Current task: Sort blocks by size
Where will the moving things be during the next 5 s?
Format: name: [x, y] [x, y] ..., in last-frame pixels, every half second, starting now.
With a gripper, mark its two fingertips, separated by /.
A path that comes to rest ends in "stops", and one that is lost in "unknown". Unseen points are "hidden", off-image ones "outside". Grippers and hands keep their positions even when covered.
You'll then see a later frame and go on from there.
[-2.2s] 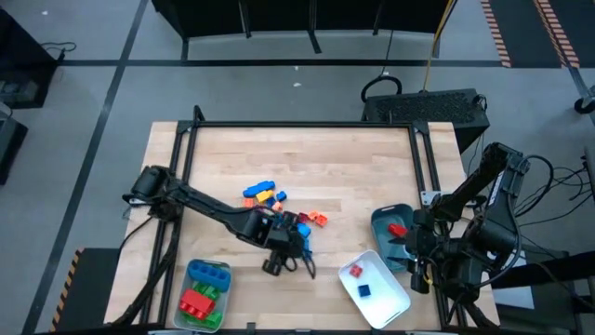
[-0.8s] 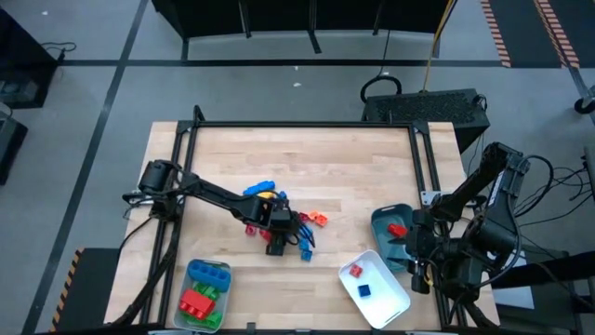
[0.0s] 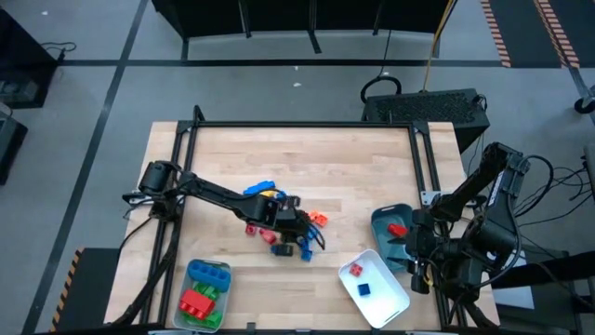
blue curved block: [311, 232] [341, 226] [371, 220] [384, 224] [386, 234] [392, 249] stops
blue curved block: [308, 231] [308, 231] [308, 231] [308, 231] [308, 231] [308, 231] [308, 231] [308, 231] [308, 231] [312, 229] [332, 221]
robot's left gripper: [302, 224]/[301, 233] [351, 205]/[351, 215] [378, 212]/[378, 222] [393, 212]/[393, 221] [396, 207]/[396, 221] [346, 215]/[342, 229] [306, 223]/[301, 236] [310, 227]/[303, 239] [314, 226]/[307, 238] [314, 229]/[307, 240] [311, 227]/[307, 234]
robot's right gripper: [386, 256]/[388, 243] [379, 260]/[379, 245] [378, 264]/[378, 249] [378, 264]/[378, 249] [378, 264]/[378, 249] [379, 268]/[379, 253] stops

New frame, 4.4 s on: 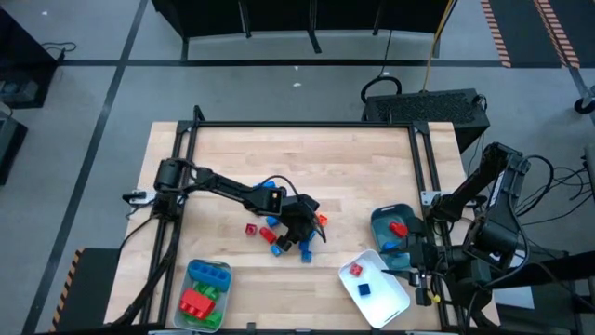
blue curved block: [308, 231] [328, 223] [348, 215] [369, 210] [389, 218] [388, 223] [385, 239] stops
robot's left gripper: [316, 229]/[308, 240] [310, 229]/[306, 236] [343, 216]/[340, 224] [381, 209]/[380, 218] [399, 213]/[398, 223] [400, 210]/[399, 225] [369, 222]/[363, 235] [325, 219]/[318, 231] [329, 213]/[324, 226] [327, 216]/[321, 228] [325, 215]/[319, 227]

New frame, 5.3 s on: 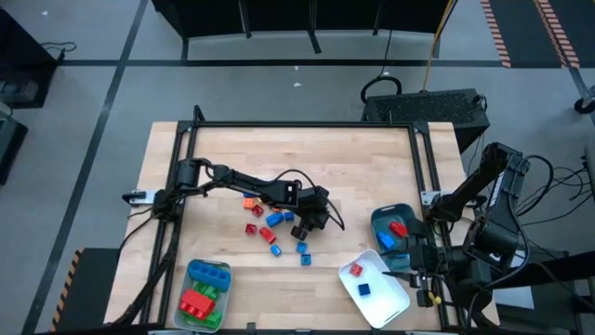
small orange block: hidden hidden [350, 257] [353, 262] [357, 269] [361, 268] [365, 266] stops
robot's left gripper: [324, 217]/[319, 226] [332, 219]/[329, 227] [353, 250]/[347, 260] [358, 260]/[353, 270] [362, 267]/[357, 277] [375, 276]/[370, 286] [372, 268]/[363, 284] [323, 215]/[318, 230] [321, 205]/[320, 221] [317, 209]/[312, 223] [308, 193]/[308, 208]
robot's right gripper: [382, 271]/[381, 256] [382, 271]/[381, 256] [381, 269]/[381, 253] [413, 231]/[411, 216] [416, 211]/[415, 197] [414, 213]/[413, 199] [414, 215]/[413, 201] [414, 226]/[412, 212] [413, 230]/[411, 216] stops

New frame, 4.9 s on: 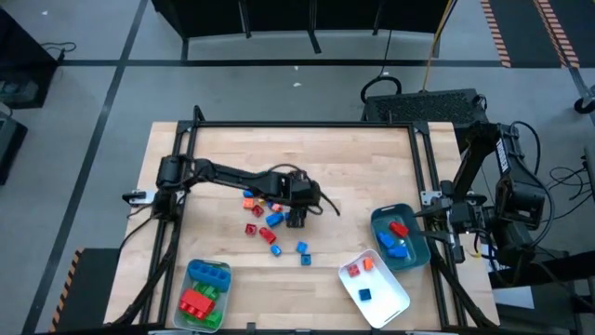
small orange block: hidden hidden hidden hidden [348, 245] [360, 259] [363, 265] stops
robot's left gripper: [308, 195]/[307, 210] [303, 200]/[299, 214] [304, 206]/[300, 219] [304, 210]/[302, 216] [344, 230]/[342, 237] [365, 263]/[362, 271] [371, 264]/[364, 279] [334, 206]/[331, 222] [299, 185]/[299, 199] [299, 194]/[298, 208] [298, 198]/[297, 211]

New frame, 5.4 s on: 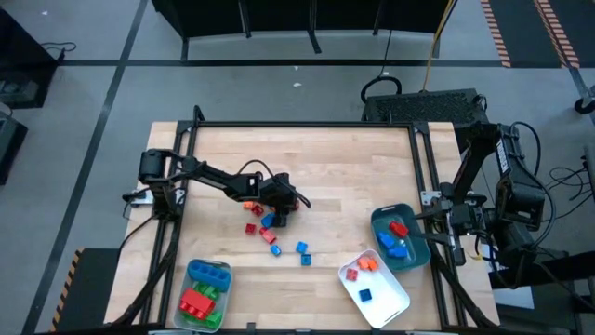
small red block: [295, 203] [313, 212] [345, 248] [353, 264] [362, 280] [365, 283] stops
robot's left gripper: [297, 201]/[297, 208] [316, 210]/[315, 218] [351, 245]/[349, 256] [372, 266]/[368, 277] [373, 266]/[366, 283] [322, 228]/[314, 244] [274, 173]/[277, 189] [252, 181]/[255, 195] [252, 177]/[255, 191] [250, 182]/[253, 196] [253, 189]/[255, 199]

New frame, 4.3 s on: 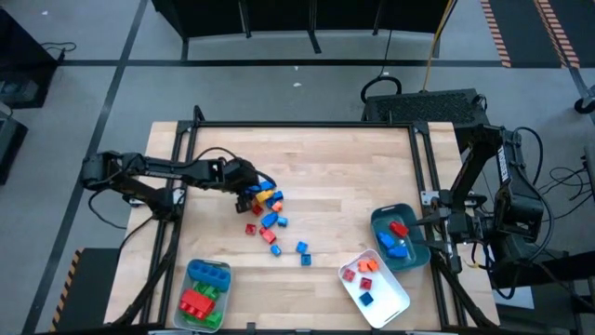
blue oblong block: [253, 189] [257, 188] [260, 188] [272, 188] [319, 197] [371, 221] [388, 222] stops
robot's left gripper: [252, 181]/[256, 195] [253, 185]/[255, 198] [255, 188]/[257, 195] [275, 182]/[277, 190] [322, 193]/[322, 203] [377, 217]/[376, 227] [398, 213]/[398, 223] [394, 214]/[393, 231] [344, 188]/[340, 205] [284, 156]/[287, 171] [272, 167]/[277, 181]

